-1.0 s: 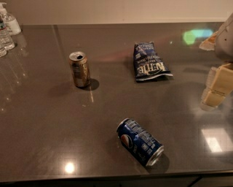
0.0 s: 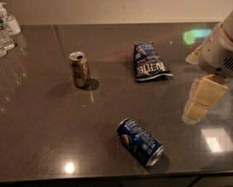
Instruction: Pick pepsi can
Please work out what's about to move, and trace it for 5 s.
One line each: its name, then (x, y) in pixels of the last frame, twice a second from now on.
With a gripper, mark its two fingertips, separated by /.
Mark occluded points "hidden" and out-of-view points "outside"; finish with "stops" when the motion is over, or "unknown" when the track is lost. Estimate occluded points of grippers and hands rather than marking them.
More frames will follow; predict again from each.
blue pepsi can: (140, 142) (140, 142) (140, 142) (140, 142) (140, 142) (140, 141) (139, 140) (140, 133) (142, 122) (143, 103) (144, 85)
robot gripper: (189, 121)/(187, 61) (170, 134)/(178, 73) (155, 145)/(172, 84) (146, 156)/(165, 96) (138, 167)/(157, 108) (139, 162)/(153, 118) (140, 156)/(149, 129) (142, 146)/(149, 126) (144, 135)/(151, 115) (146, 117)/(153, 96) (147, 99)/(155, 77)

